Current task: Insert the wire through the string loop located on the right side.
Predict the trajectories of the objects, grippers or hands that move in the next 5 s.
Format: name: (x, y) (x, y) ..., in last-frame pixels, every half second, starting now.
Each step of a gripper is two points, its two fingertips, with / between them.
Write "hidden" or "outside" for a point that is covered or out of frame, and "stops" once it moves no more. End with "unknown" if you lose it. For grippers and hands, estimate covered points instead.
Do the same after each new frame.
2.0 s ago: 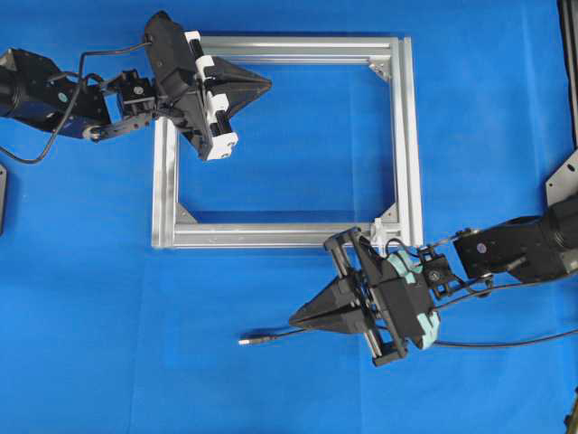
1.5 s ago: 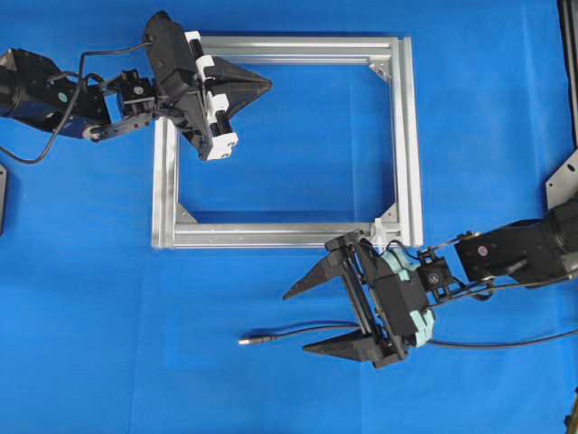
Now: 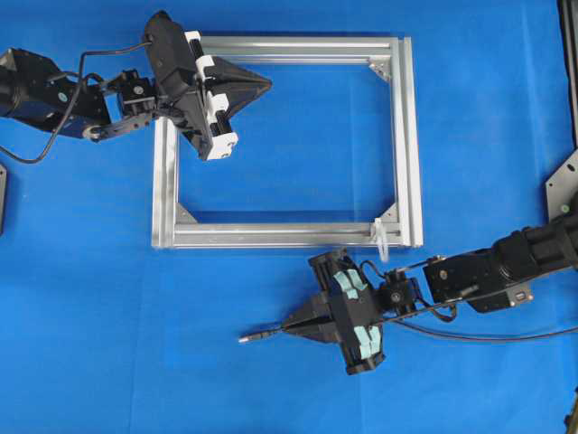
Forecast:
black wire with plug: (406, 325) (405, 326) (404, 327) (404, 327) (404, 327) (408, 327) (445, 300) (474, 274) (479, 259) (484, 243) (488, 234)
robot's right gripper: (285, 332)/(285, 330) (283, 335)/(283, 334) (286, 337)/(285, 336) (286, 337)/(286, 336) (286, 337)/(286, 336) (291, 335)/(290, 334) (358, 309)/(358, 308) (443, 275)/(442, 274) (454, 258)/(453, 257) (446, 235)/(446, 234) (446, 235)/(446, 234)

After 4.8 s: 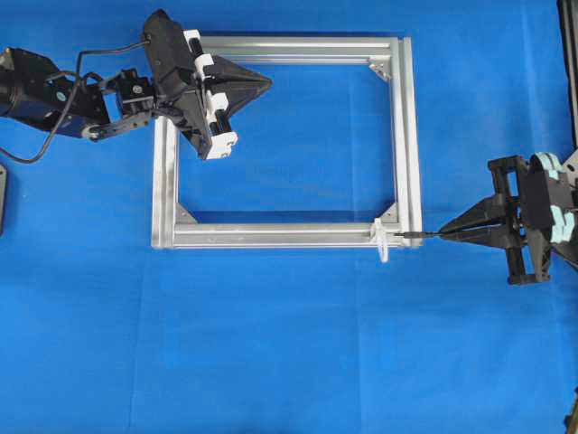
black wire with plug: (488, 234) (488, 234) (488, 234) (487, 234) (485, 235) (469, 243) (461, 247) stops
robot's left gripper: (268, 82)/(269, 86) (268, 82)/(269, 86) (268, 82)/(269, 87) (268, 82)/(269, 86) (268, 82)/(269, 87) (268, 82)/(270, 87) (267, 88)/(268, 92) (278, 146)/(279, 151) (282, 238)/(281, 243) (312, 240)/(312, 245) (365, 236)/(366, 242)
robot's right gripper: (446, 235)/(446, 234) (446, 235)/(446, 234) (446, 235)/(446, 234) (446, 235)/(446, 234) (441, 237)/(440, 235) (403, 240)/(403, 239) (388, 243)/(388, 242) stops

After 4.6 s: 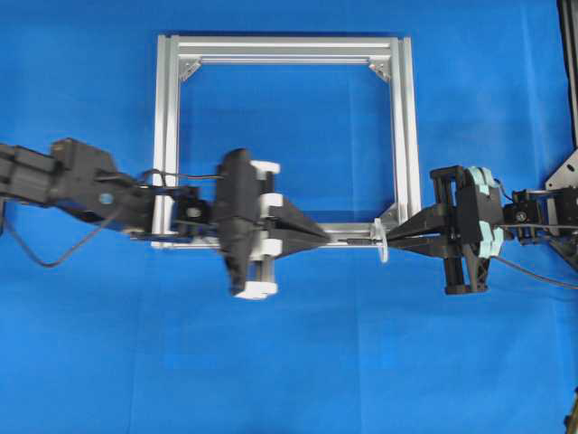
black wire with plug: (461, 247) (461, 247) (461, 247) (461, 247) (461, 247) (461, 247) (461, 247) (461, 245) (461, 244) (437, 244) (400, 245)
robot's left gripper: (327, 239)/(327, 244) (365, 237)/(365, 242) (365, 218)/(365, 262) (360, 217)/(360, 272) (356, 211)/(358, 264) (357, 211)/(359, 264) (358, 213)/(359, 263) (360, 235)/(360, 244) (360, 235)/(360, 243) (357, 234)/(358, 243) (286, 222)/(286, 231)
robot's right gripper: (388, 243)/(388, 242) (388, 243)/(388, 242) (388, 243)/(388, 242) (388, 243)/(388, 242) (388, 243)/(388, 242) (388, 243)/(388, 242) (388, 243)/(388, 242) (388, 242)/(388, 240) (389, 263)/(386, 220) (389, 272)/(386, 211) (390, 272)/(386, 210)

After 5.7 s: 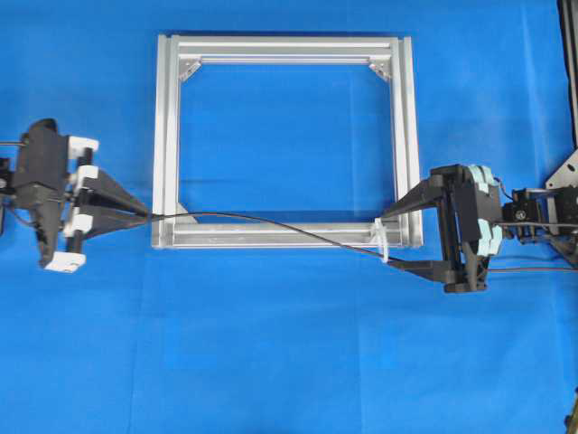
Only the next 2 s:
black wire with plug: (348, 247) (351, 243) (360, 239) (365, 238) (365, 238)
robot's left gripper: (148, 212)/(147, 221) (133, 213)/(132, 222) (134, 193)/(129, 243) (136, 188)/(132, 238) (139, 176)/(134, 228)
robot's right gripper: (390, 272)/(386, 211) (390, 272)/(386, 211) (390, 272)/(386, 211) (393, 272)/(388, 210) (403, 263)/(396, 197)

